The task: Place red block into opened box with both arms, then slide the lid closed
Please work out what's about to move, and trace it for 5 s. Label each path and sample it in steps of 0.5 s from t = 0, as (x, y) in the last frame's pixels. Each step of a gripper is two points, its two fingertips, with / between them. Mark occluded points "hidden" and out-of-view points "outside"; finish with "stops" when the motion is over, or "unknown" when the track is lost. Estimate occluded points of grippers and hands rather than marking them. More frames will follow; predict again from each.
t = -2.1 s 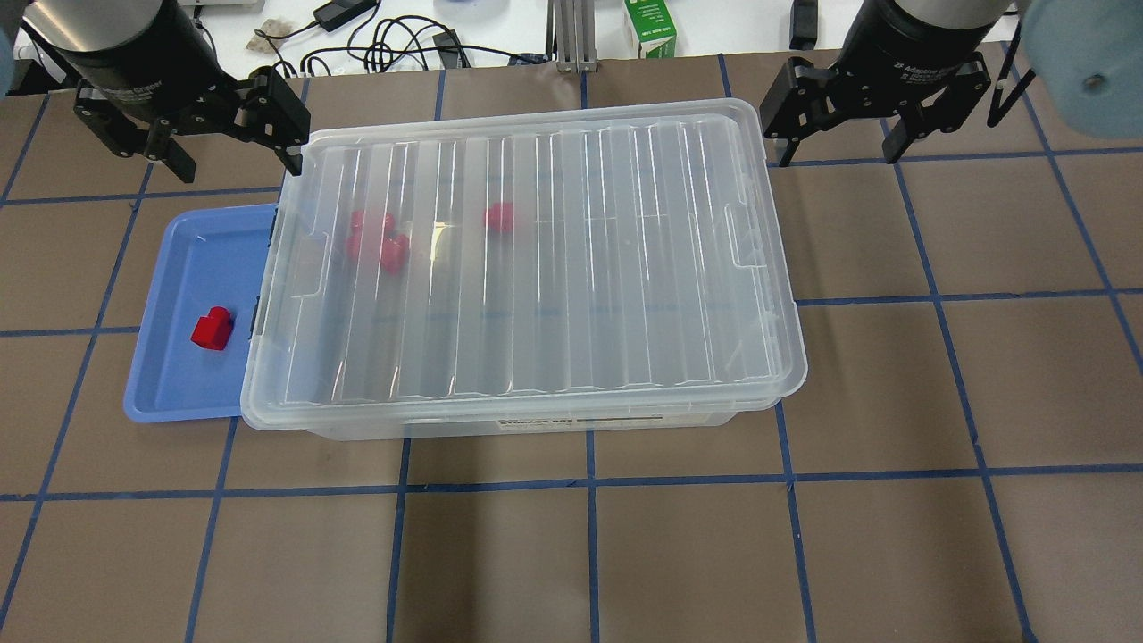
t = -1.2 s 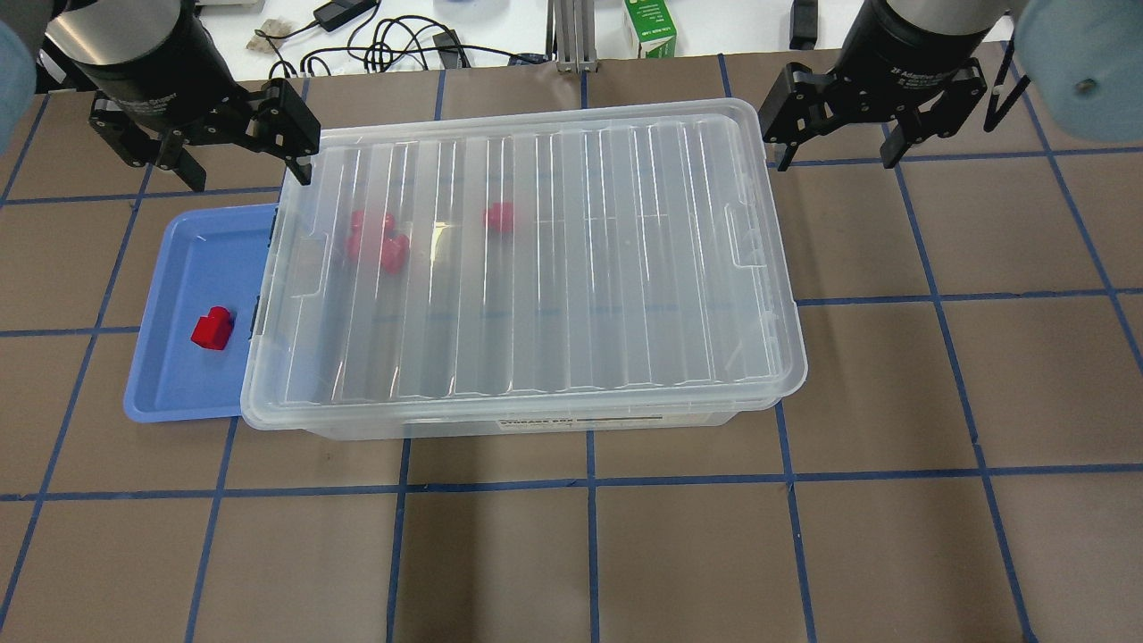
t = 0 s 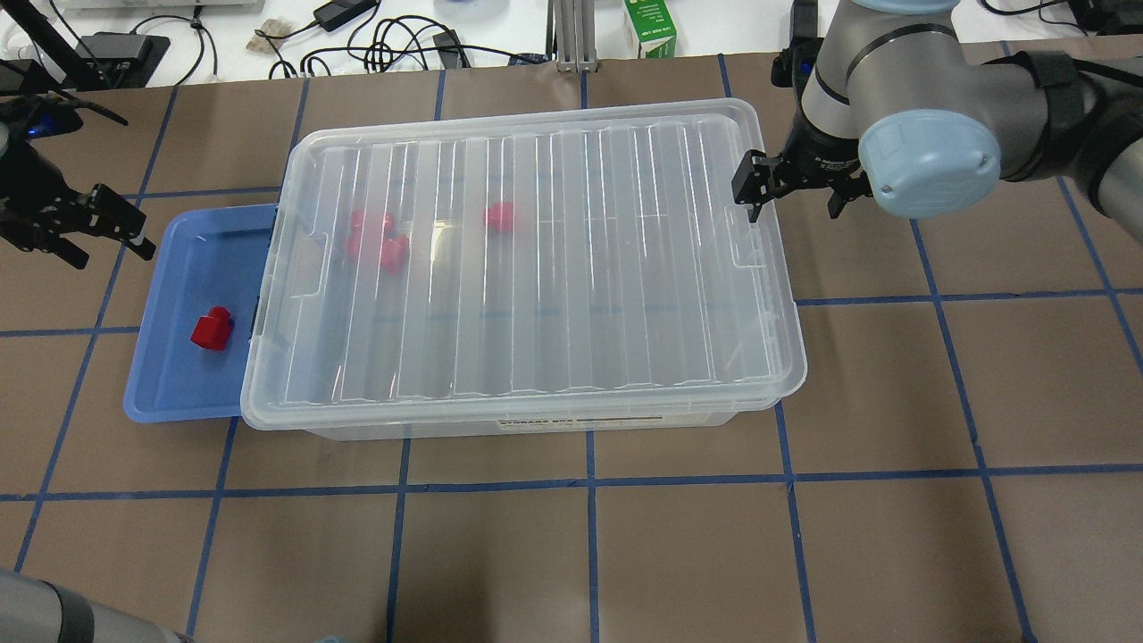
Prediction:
red block: (212, 329) (212, 329) (212, 329) (212, 329) (203, 314) (181, 282) (160, 249) (229, 254) (335, 276) (376, 315) (394, 327)
clear ribbed plastic lid: (525, 261) (596, 256) (667, 251) (697, 250) (709, 250) stops
robot's left gripper: (87, 263)/(150, 254) (129, 303)/(186, 295) (153, 323)/(208, 314) (166, 332)/(221, 323) (190, 345)/(239, 340) (203, 335)/(223, 333) (155, 275)/(177, 273) (219, 232)/(245, 229) (337, 283)/(363, 278) (373, 327)/(398, 323) (390, 341)/(414, 338)
robot's right gripper: (755, 213)/(829, 211) (831, 211)/(907, 203) (905, 206)/(981, 196) (934, 207)/(1011, 198) (944, 193)/(1024, 186) (961, 122)/(1056, 116) (792, 135)/(890, 130) (744, 153)/(839, 150) stops

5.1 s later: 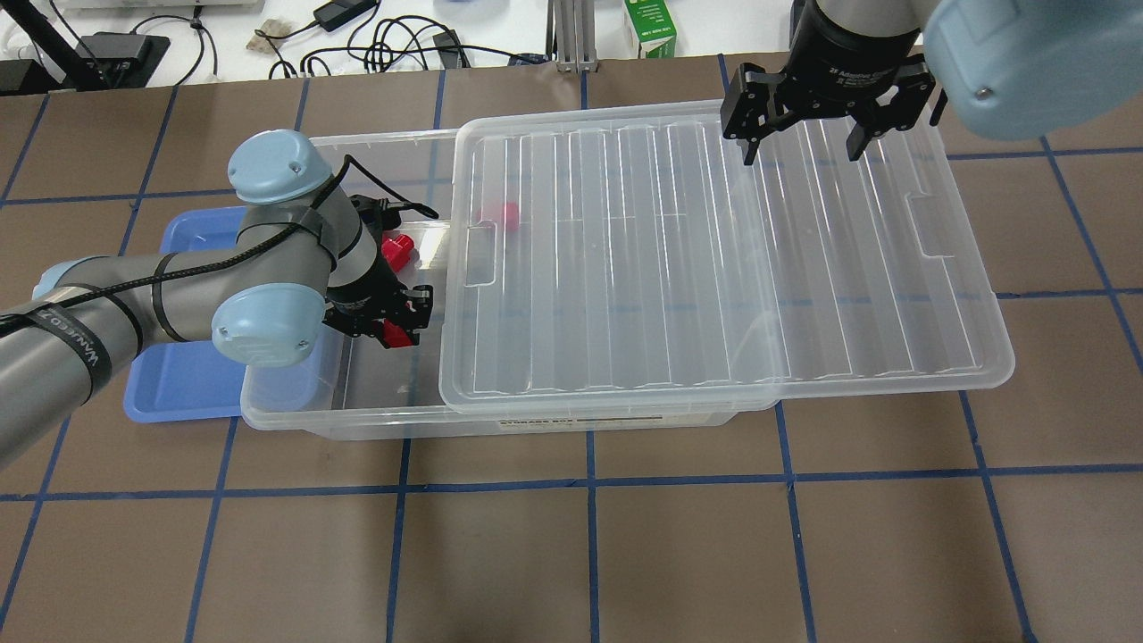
red block: (397, 329) (400, 336) (407, 355) stops
clear ribbed plastic lid: (709, 250) (709, 250) (709, 250) (709, 250) (709, 250) (709, 250) (697, 251) (649, 253) (603, 255) (591, 257) (580, 258)
robot's left gripper: (391, 342)/(415, 338) (394, 349)/(417, 346) (387, 355)/(421, 351) (346, 279)/(415, 271) (283, 209)/(369, 200) (222, 192)/(317, 182) (232, 199)/(326, 190) stops
robot's right gripper: (751, 155)/(847, 152) (751, 156)/(847, 153) (754, 155)/(850, 152) (858, 132)/(954, 121) (1032, 165)/(1122, 154) (1001, 250)/(1081, 241) (976, 251)/(1054, 244) (928, 247)/(1006, 242) (869, 245)/(948, 241) (821, 256)/(899, 250) (815, 252)/(893, 245)

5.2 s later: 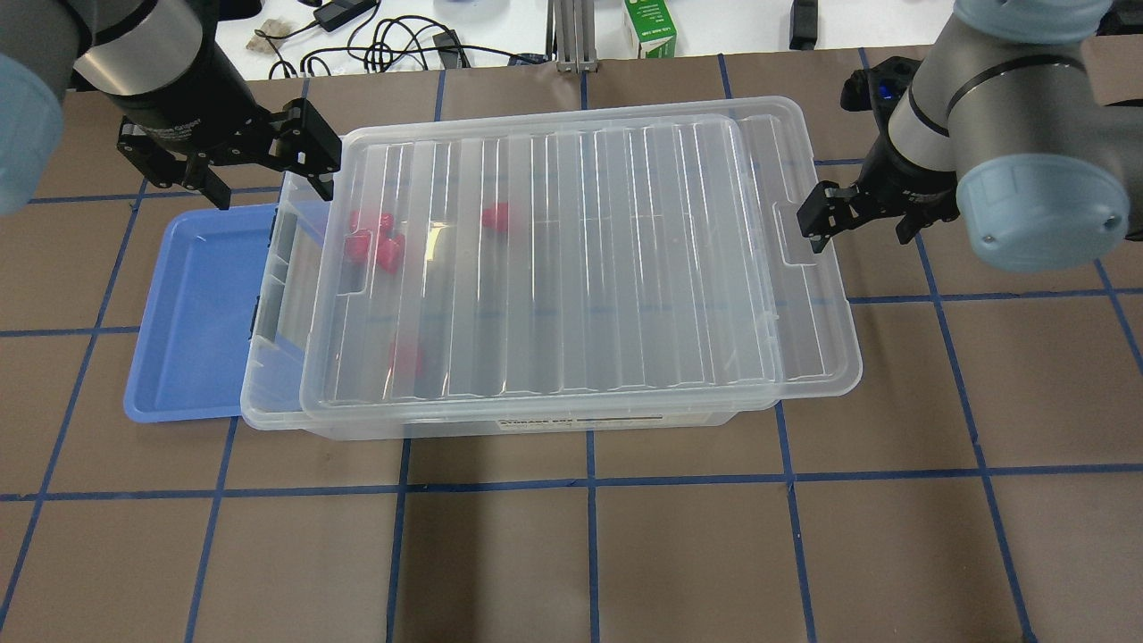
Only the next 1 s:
robot's right gripper: (819, 242)/(898, 235) (842, 173)/(936, 166) (802, 144)/(902, 139)

